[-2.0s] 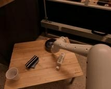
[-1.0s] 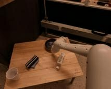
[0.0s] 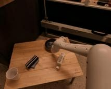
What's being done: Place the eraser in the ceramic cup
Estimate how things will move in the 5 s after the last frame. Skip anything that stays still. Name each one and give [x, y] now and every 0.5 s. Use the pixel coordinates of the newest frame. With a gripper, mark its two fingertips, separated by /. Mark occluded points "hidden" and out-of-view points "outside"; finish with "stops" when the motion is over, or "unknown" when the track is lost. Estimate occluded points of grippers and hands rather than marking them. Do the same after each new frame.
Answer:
robot's right gripper: [52, 51]/[51, 51] [49, 49]/[48, 48] [45, 50]/[43, 49] [46, 49]/[43, 48] [41, 53]/[40, 52] [40, 61]/[31, 57] [41, 59]/[30, 53] [40, 58]/[29, 53] [37, 60]/[26, 55] [37, 60]/[26, 55] [37, 61]/[29, 57]

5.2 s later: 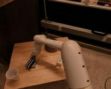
black and white striped eraser: [31, 62] [31, 62] [31, 62] [28, 62] [22, 63] [16, 60] [13, 61] [13, 62] [12, 64] [12, 66] [12, 66]
robot's right gripper: [35, 60]/[30, 58] [33, 59]/[32, 59] [31, 59]/[31, 59] [32, 58]/[31, 58] [23, 57]/[23, 57] [16, 57]/[15, 57] [13, 58]/[13, 58] [14, 59]/[13, 59] [13, 61]/[12, 61] [12, 62]/[11, 63] [15, 62]/[7, 64]

